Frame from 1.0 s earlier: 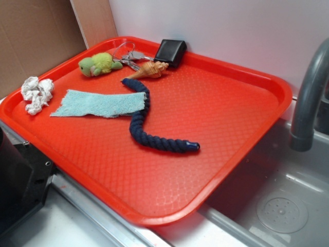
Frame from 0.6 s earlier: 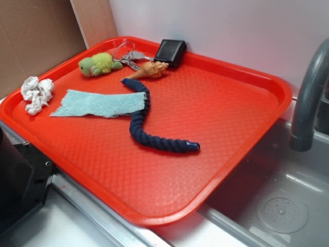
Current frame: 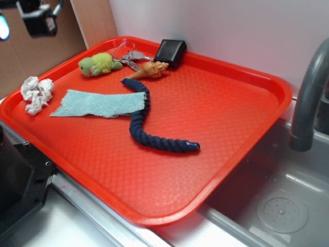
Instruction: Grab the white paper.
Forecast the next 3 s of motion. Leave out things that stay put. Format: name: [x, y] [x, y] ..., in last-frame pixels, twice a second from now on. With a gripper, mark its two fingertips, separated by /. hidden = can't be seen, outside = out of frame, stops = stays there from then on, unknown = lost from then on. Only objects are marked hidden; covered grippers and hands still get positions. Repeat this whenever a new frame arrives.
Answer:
crumpled white paper: [37, 94] [37, 94] [37, 94] [37, 95] [49, 89] [42, 82] [36, 54]
robot's right gripper: [14, 45]/[53, 43] [10, 71]/[51, 64] [12, 79]/[52, 71] [22, 102]/[58, 92] [40, 102]/[69, 94] [47, 92]/[62, 91] [48, 31]/[60, 32]

